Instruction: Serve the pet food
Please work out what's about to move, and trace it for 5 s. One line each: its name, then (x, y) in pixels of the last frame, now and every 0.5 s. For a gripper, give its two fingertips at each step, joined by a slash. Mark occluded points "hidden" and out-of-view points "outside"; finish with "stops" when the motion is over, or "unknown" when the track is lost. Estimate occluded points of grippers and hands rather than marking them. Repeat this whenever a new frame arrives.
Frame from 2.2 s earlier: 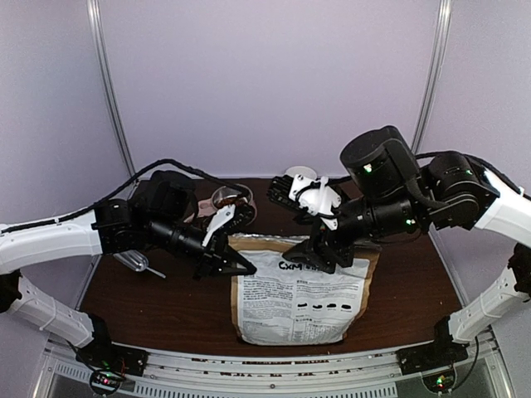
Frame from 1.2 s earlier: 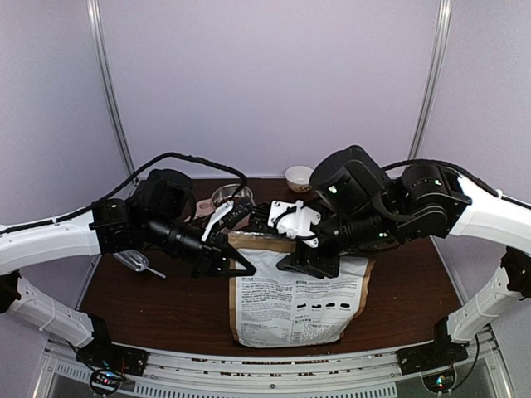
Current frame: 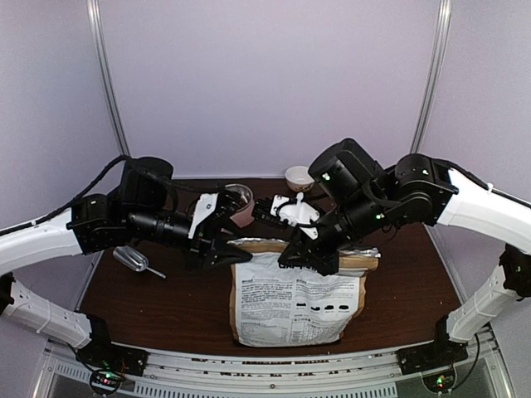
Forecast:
white and brown pet food bag: (298, 290) (298, 290) (297, 291) (296, 292) (292, 292) (286, 290) (280, 288) (275, 286) (273, 285) (271, 282) (270, 281)
robot's left gripper: (252, 241)/(251, 257) (250, 253)/(250, 254) (249, 255)/(249, 256) (246, 254)/(246, 254) (240, 251)/(240, 252) (234, 248)/(234, 249) (228, 246)/(228, 247) (222, 243)/(222, 244) (217, 242)/(217, 243) stops
robot's right gripper: (282, 259)/(282, 259) (278, 256)/(280, 249) (260, 260)/(263, 247) (260, 252)/(260, 252) (288, 256)/(288, 255) (299, 253)/(299, 253) (309, 251)/(309, 251) (326, 252)/(326, 249) (334, 259)/(341, 240) (332, 259)/(341, 237) (323, 246)/(325, 237)

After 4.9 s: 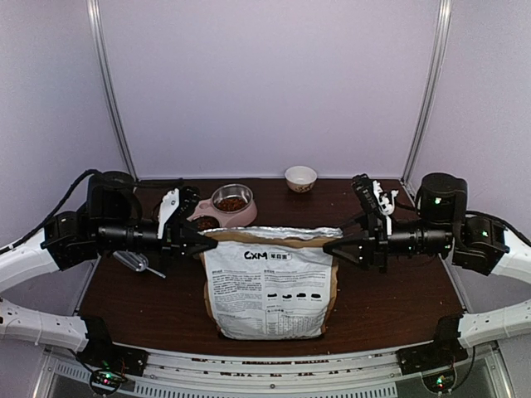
robot's left gripper: (215, 241)/(215, 241) (215, 241)/(215, 241) (220, 201)/(228, 230) (295, 223)/(303, 255) (306, 243)/(308, 254) (306, 247)/(306, 248) (297, 244)/(297, 245) (287, 243)/(288, 244) (284, 240)/(284, 241) (272, 235)/(273, 236) (253, 229)/(254, 231)
robot's right gripper: (324, 248)/(327, 235) (318, 247)/(319, 241) (322, 245)/(322, 244) (325, 246)/(325, 246) (327, 247)/(327, 246) (328, 246)/(328, 245) (331, 245)/(331, 245) (331, 245)/(332, 244) (331, 243)/(331, 243) stops

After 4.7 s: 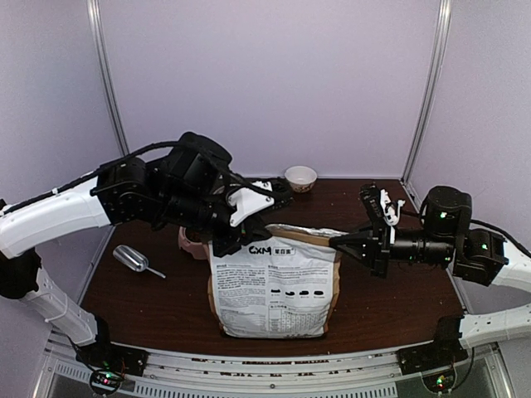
robot's left gripper: (264, 234)/(264, 234) (244, 227)/(244, 228) (215, 219)/(215, 220) (193, 206)/(202, 226) (181, 197)/(197, 216) (185, 221)/(199, 226) (182, 218)/(194, 220) (194, 223)/(206, 219) (200, 222)/(212, 217) (212, 226)/(220, 224) (216, 229)/(221, 230)
robot's right gripper: (332, 240)/(332, 240) (332, 239)/(332, 239) (331, 239)/(331, 238) (332, 243)/(335, 233) (324, 248)/(331, 219) (274, 244)/(290, 212) (263, 233)/(263, 232) (262, 243)/(262, 242) (259, 253)/(259, 252) (259, 256)/(259, 256) (259, 260)/(259, 260)

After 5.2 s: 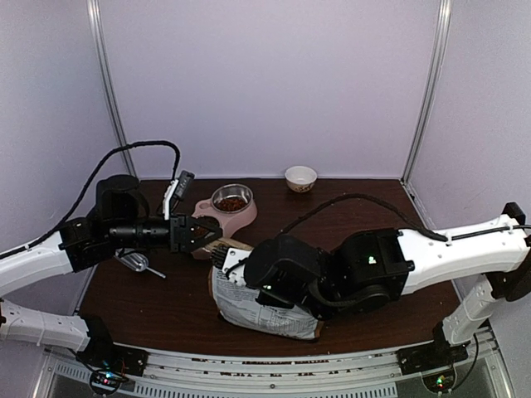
robot's left gripper: (217, 232)/(222, 234) (222, 240)/(224, 241) (221, 244)/(221, 245) (220, 245)/(220, 246) (220, 244)/(220, 244) (217, 241)/(218, 241) (218, 241)/(219, 241) (215, 243)/(216, 243) (215, 245)/(215, 245) stops
robot's right gripper: (260, 260)/(260, 260) (258, 261)/(259, 260) (251, 252)/(269, 218) (240, 263)/(255, 231) (261, 278)/(269, 248) (291, 256)/(292, 254) (308, 280)/(318, 257) (260, 253)/(279, 217) (216, 253)/(230, 231) (245, 262)/(250, 251) (273, 271)/(275, 267)

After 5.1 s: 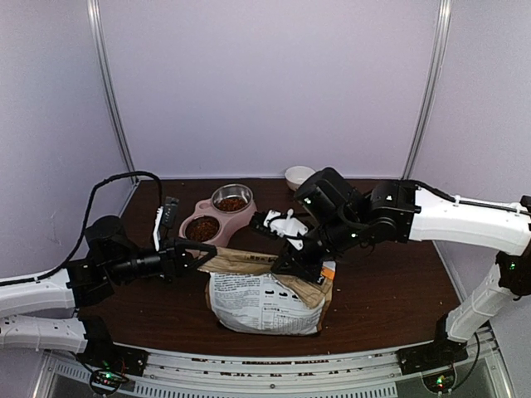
white and brown pet food bag: (269, 291) (268, 290) (267, 289) (262, 285) stops
robot's left gripper: (213, 247)/(213, 247) (213, 246)/(214, 247) (213, 246)/(213, 246) (211, 234)/(211, 234) (214, 231)/(214, 231) (213, 231)/(214, 231) (211, 231)/(211, 231) (195, 184)/(201, 195) (176, 184)/(193, 188) (164, 192)/(181, 199) (170, 196)/(184, 210)
robot's right gripper: (278, 269)/(280, 266) (299, 267)/(301, 263) (307, 266)/(308, 262) (306, 263)/(307, 260) (309, 271)/(312, 263) (313, 272)/(316, 264) (315, 265)/(315, 265) (325, 273)/(332, 246) (330, 215)/(350, 199) (338, 224)/(360, 207) (260, 262)/(285, 221)

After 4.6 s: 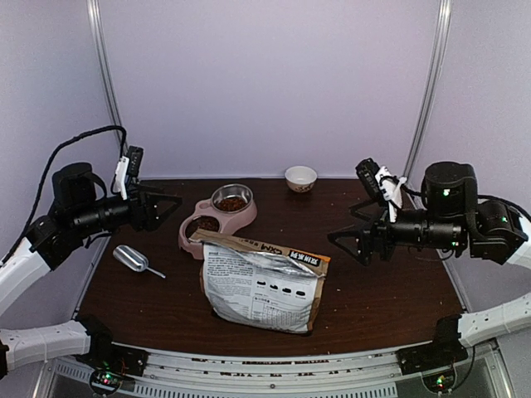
white and brown pet food bag: (261, 283) (262, 282) (262, 281) (264, 280) (269, 282) (273, 284) stops
robot's left gripper: (165, 192)/(181, 201) (171, 196)/(185, 212) (181, 202)/(193, 227) (203, 217)/(210, 246) (220, 230)/(222, 239) (218, 241)/(218, 242) (214, 245)/(214, 245) (226, 238)/(228, 248) (231, 241)/(231, 242) (229, 241)/(229, 242) (226, 240)/(226, 240)
robot's right gripper: (330, 235)/(350, 210) (247, 264)/(271, 221) (249, 265)/(258, 241) (266, 241)/(266, 240) (274, 249)/(274, 249) (252, 253)/(261, 234) (241, 243)/(241, 242) (240, 245)/(240, 245) (240, 245)/(240, 244) (248, 243)/(251, 234) (260, 241)/(261, 240)

